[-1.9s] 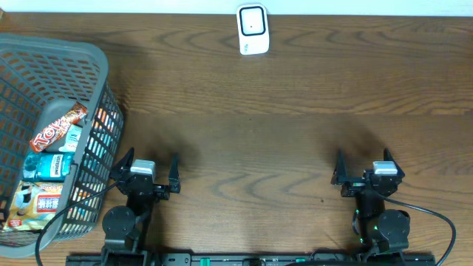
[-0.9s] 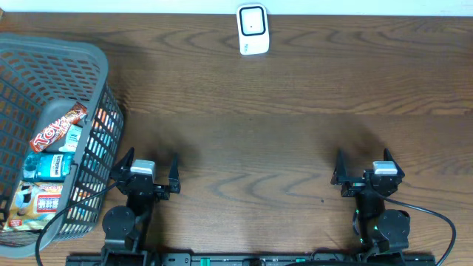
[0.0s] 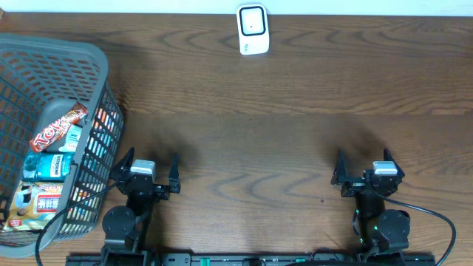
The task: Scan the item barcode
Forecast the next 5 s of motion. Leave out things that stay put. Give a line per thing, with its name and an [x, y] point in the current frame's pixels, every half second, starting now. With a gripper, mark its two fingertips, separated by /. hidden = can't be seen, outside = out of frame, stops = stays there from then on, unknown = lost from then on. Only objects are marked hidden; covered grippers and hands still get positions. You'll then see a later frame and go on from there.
blue Listerine bottle: [53, 167] [53, 167] [53, 167] [53, 167] [53, 167] hidden hidden [53, 167] [53, 166] [52, 164] [48, 159]
robot's left gripper: [135, 149]/[174, 154] [134, 149]/[174, 154] [134, 149]/[174, 154] [146, 147]/[184, 156] [143, 134]/[185, 150] [123, 107]/[171, 114] [8, 134]/[49, 94] [19, 168]/[33, 127] [40, 178]/[51, 145] [53, 179]/[61, 155] [48, 162]/[49, 156]

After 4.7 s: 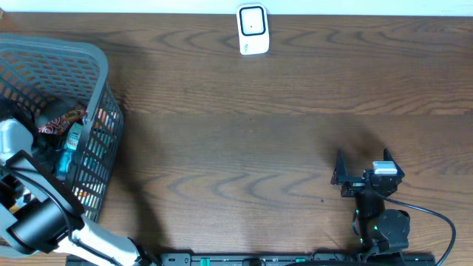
blue Listerine bottle: [52, 163] [46, 156] [40, 150] [27, 128] [44, 96] [168, 75] [239, 113] [239, 132] [243, 132] [247, 131] [248, 131]
robot's left gripper: [53, 171]/[57, 159] [48, 165]/[50, 159] [26, 150]/[28, 141] [2, 127]/[3, 117] [31, 100]/[30, 91] [170, 77]/[175, 70] [236, 112]/[243, 109] [236, 128]/[243, 126] [228, 132]/[253, 124] [220, 113]/[254, 111] [16, 102]/[64, 67]

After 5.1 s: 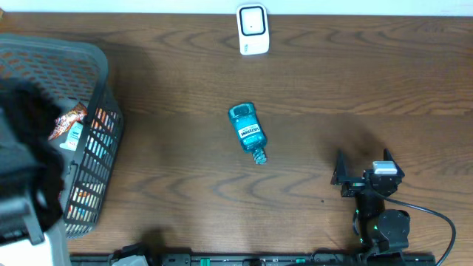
yellow snack bag: [44, 206] [44, 206] [44, 199] [42, 176] [81, 104] [257, 74] [281, 118] [283, 127] stops
robot's left gripper: outside/[19, 102] [25, 200]/[44, 163] [57, 208]/[68, 180] [37, 175]/[37, 173] [70, 79]/[71, 77] [261, 74]/[263, 73] [284, 119]/[291, 118] [241, 74]/[281, 76] [7, 119]/[44, 81] [53, 153]/[72, 119] [76, 154]/[86, 137]

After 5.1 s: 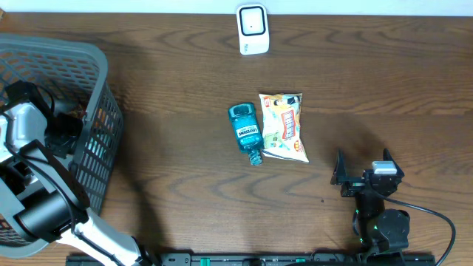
pale teal packet: [81, 138] [51, 122] [51, 99] [124, 93] [202, 127] [221, 154] stops
robot's left gripper: [80, 147]/[83, 141] [64, 140]/[65, 137] outside [135, 76]/[138, 73] [198, 122]/[202, 121] [210, 149]/[224, 145] [201, 104]/[236, 98] [7, 77]/[51, 40] outside/[8, 86] [41, 136]/[44, 103] [60, 141]/[61, 112]

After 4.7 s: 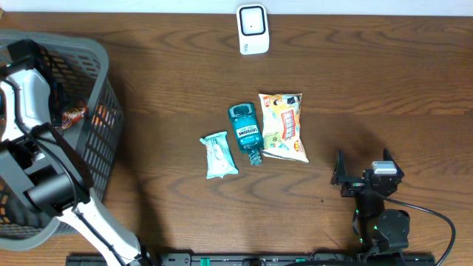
red candy bar: [59, 122] [58, 122] [58, 122] [36, 95] [148, 90] [264, 106] [306, 123] [326, 136] stops
robot's left gripper: [50, 137]/[51, 105] [61, 131]/[61, 125] [61, 135]/[61, 134] outside [147, 77]/[147, 76] [270, 92]/[271, 92] [309, 120]/[310, 120] [297, 117]/[318, 119] [194, 36]/[229, 32] [8, 96]/[34, 62] [53, 119]/[75, 99]

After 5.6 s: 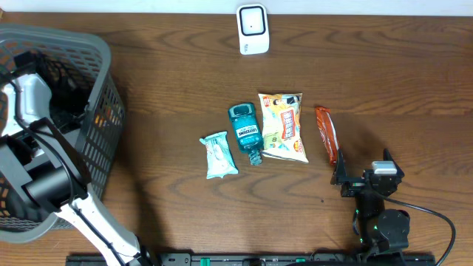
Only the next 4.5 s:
small orange packet: [105, 116] [104, 116] [72, 110] [31, 88] [151, 116] [231, 157] [260, 167] stops
robot's left gripper: [82, 124]/[104, 110] [100, 114]/[102, 113] [56, 124]/[57, 123] [5, 101]/[5, 99] [139, 108]/[141, 107] [224, 153]/[225, 153] [251, 164]/[252, 163] [250, 148]/[258, 145] [228, 109]/[264, 104] outside

